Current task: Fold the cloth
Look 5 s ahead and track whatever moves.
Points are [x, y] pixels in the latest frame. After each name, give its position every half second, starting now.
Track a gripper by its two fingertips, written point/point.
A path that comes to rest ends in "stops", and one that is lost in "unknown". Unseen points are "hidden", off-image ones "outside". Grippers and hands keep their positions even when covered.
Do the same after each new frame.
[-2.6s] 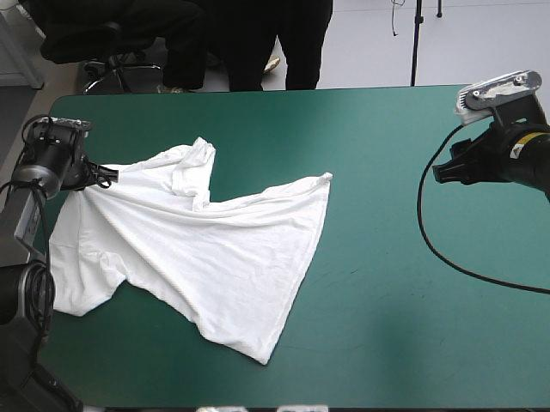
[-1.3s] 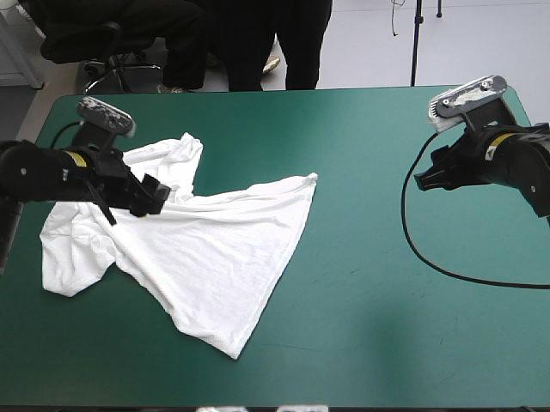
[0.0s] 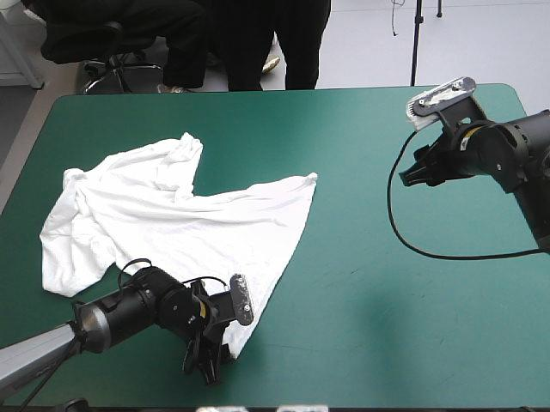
white t-shirt: [176, 235] [176, 235] [176, 235] [176, 235] [176, 235] [177, 234] [178, 234] [187, 221] [220, 180] [299, 112] [303, 137]
left gripper: [225, 330]/[226, 358] [234, 341]/[234, 346] [236, 344]/[236, 348] [236, 347]/[236, 350] [236, 347]/[236, 350] [238, 338]/[238, 342] [241, 330]/[241, 333] [242, 284]/[242, 289] [197, 149]/[195, 155] [65, 27]/[64, 33] outside
right gripper: [416, 154]/[431, 184] [395, 163]/[413, 190] [335, 152]/[353, 174] [310, 167]/[327, 185] [301, 173]/[315, 188] [301, 174]/[311, 184] [301, 174]/[307, 180] [311, 147]/[314, 150] [361, 89]/[363, 94] outside outside

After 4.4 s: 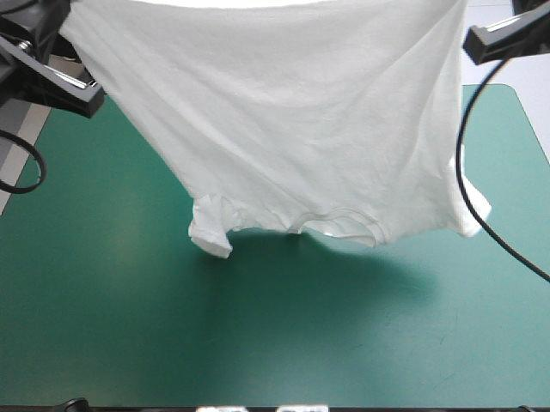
white t-shirt: [298, 108] [304, 133] [294, 156] [292, 105] [296, 35] [287, 91] [288, 127] [289, 163] [290, 199] [290, 226] [292, 242]
left gripper: [65, 27]/[64, 33] outside outside outside outside [184, 53]/[187, 55] [181, 133]/[182, 136] [178, 217]/[177, 220] [175, 300]/[172, 304] [174, 330]/[171, 333] [177, 315]/[171, 327]
right gripper: outside outside outside outside outside [391, 62]/[393, 65] [396, 134]/[398, 137] [402, 208]/[404, 211] [407, 283]/[410, 286] [413, 328]/[416, 331] [416, 314]/[423, 326]

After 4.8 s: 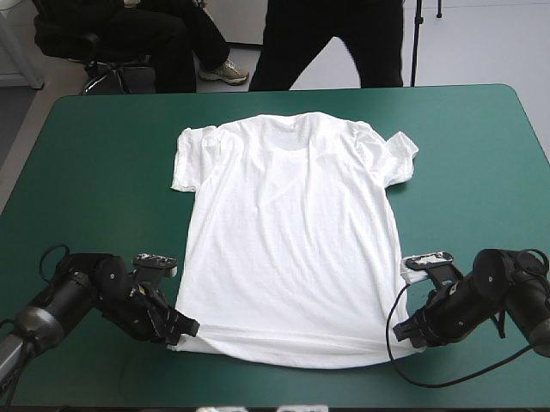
white t-shirt: [291, 240] [294, 245] [294, 245] [294, 245] [294, 245] [294, 245] [294, 245] [294, 242] [294, 232] [290, 198] [288, 173]
left gripper: [175, 339]/[172, 343] [181, 271]/[169, 297] [187, 191]/[164, 215] [205, 213]/[175, 214] [197, 212]/[188, 213] [196, 212]/[190, 212] [195, 211]/[192, 212] [193, 203]/[190, 204] [186, 187]/[182, 189] [160, 148]/[156, 150] [155, 120]/[151, 123]
right gripper: [414, 342]/[418, 346] [420, 264]/[432, 291] [412, 187]/[422, 215] [408, 184]/[419, 212] [397, 192]/[411, 217] [385, 204]/[395, 217] [375, 215]/[381, 216] [378, 201]/[381, 203] [382, 177]/[386, 179] [400, 124]/[403, 127] [402, 97]/[405, 100]

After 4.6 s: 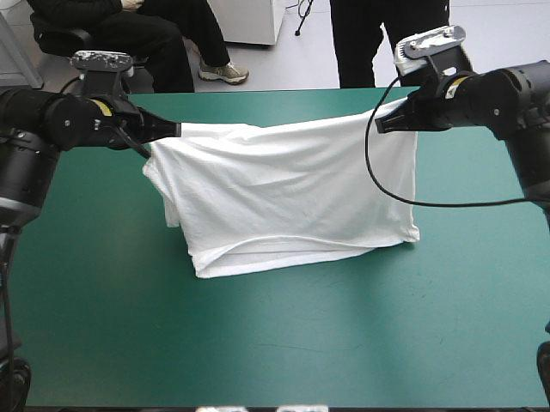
white t-shirt: [290, 191] [287, 168] [285, 146] [287, 149] [290, 169] [294, 189] [297, 212] [301, 235] [302, 240] stops
left gripper: [155, 140]/[150, 142] [155, 115]/[151, 118] [155, 91]/[151, 93] [161, 114]/[157, 116] [171, 169]/[167, 172] [180, 225]/[177, 227] [180, 257]/[177, 259] [180, 288]/[176, 290] [185, 274]/[173, 280] [159, 205]/[144, 228] [181, 197]/[168, 216]
right gripper: [404, 113]/[407, 117] [401, 93]/[404, 96] [399, 72]/[401, 75] [396, 99]/[399, 102] [393, 159]/[396, 162] [390, 219]/[394, 222] [400, 255]/[403, 257] [410, 289]/[414, 292] [406, 265]/[418, 270] [408, 183]/[421, 208] [410, 166]/[423, 196]

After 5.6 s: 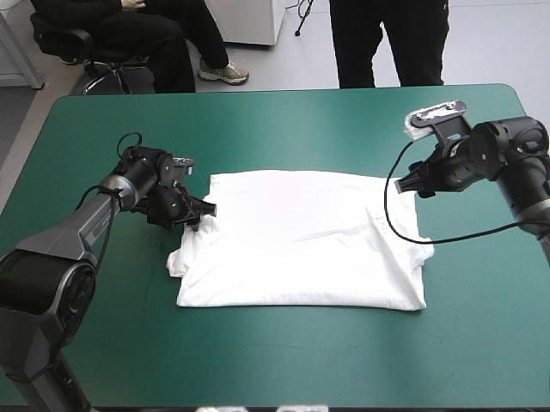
left gripper: [197, 226]/[168, 227] [193, 227]/[189, 228] [231, 214]/[227, 215] [250, 233]/[246, 235] [225, 197]/[213, 217] [197, 222]/[183, 249] [192, 261]/[179, 285] [204, 285]/[190, 302] [205, 300]/[202, 304] stops
right gripper: [412, 167]/[425, 197] [410, 167]/[424, 197] [412, 169]/[425, 199] [413, 172]/[426, 202] [426, 177]/[441, 209] [442, 200]/[455, 236] [449, 216]/[462, 253] [449, 217]/[463, 255] [435, 245]/[451, 280] [417, 280]/[429, 312] [413, 291]/[422, 315]

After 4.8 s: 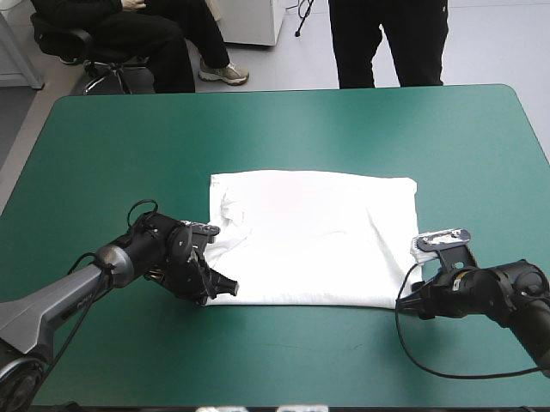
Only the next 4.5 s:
white t-shirt: [309, 240] [309, 240] [309, 240] [308, 238] [308, 229] [309, 214] stops
left gripper: [205, 300]/[202, 304] [205, 300]/[202, 304] [204, 297]/[200, 301] [196, 276]/[193, 278] [192, 232]/[189, 234] [196, 189]/[192, 191] [210, 188]/[206, 190] [211, 191]/[205, 198] [203, 186]/[193, 201] [197, 182]/[184, 203]
right gripper: [414, 288]/[425, 318] [412, 296]/[419, 311] [412, 299]/[415, 304] [418, 281]/[421, 284] [419, 241]/[422, 244] [406, 192]/[409, 195] [393, 188]/[397, 192] [396, 191]/[402, 200] [409, 187]/[417, 207] [420, 184]/[431, 212]

